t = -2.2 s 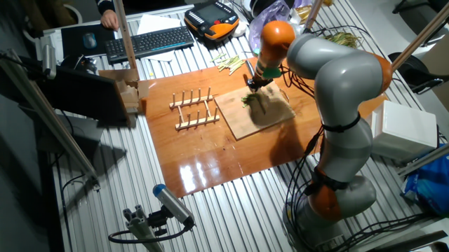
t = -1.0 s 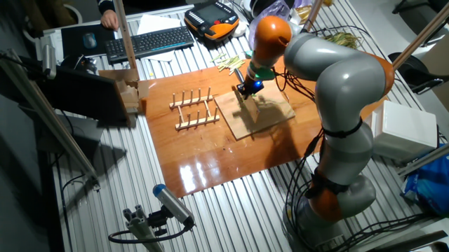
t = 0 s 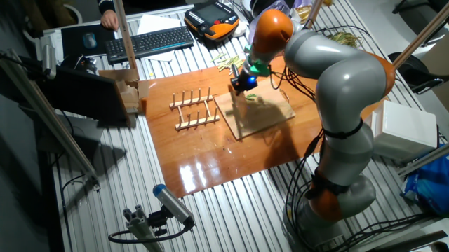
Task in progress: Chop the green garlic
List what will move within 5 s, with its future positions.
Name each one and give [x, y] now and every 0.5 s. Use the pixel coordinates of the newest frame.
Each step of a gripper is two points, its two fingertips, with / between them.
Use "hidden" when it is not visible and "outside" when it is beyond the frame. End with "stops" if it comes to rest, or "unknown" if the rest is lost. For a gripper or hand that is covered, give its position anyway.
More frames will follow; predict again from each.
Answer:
cleaver knife: [240, 95] [232, 97] [235, 97] [232, 94] [226, 92] [219, 93] [217, 94] [216, 95] [215, 96] [215, 96] [212, 95]
gripper: [236, 95]/[236, 95] [230, 97]/[230, 97] [231, 97]/[231, 97] [230, 96]/[230, 96] [222, 91]/[222, 92] [217, 92]/[217, 92] [212, 95]/[213, 95] stops

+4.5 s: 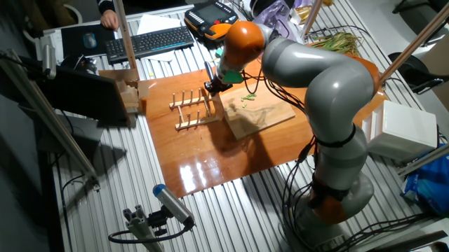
cleaver knife: [215, 96] [212, 95] [209, 94] [208, 97] [207, 99] stops
gripper: [212, 95]/[213, 95] [212, 95]/[213, 95] [206, 93]/[207, 93] [204, 94]/[204, 94] [203, 97]/[204, 97] [205, 99]/[206, 99] [203, 101]/[205, 100] [201, 100]/[205, 100] [200, 97]/[209, 96] [207, 93]/[214, 92] [217, 88]/[217, 88]

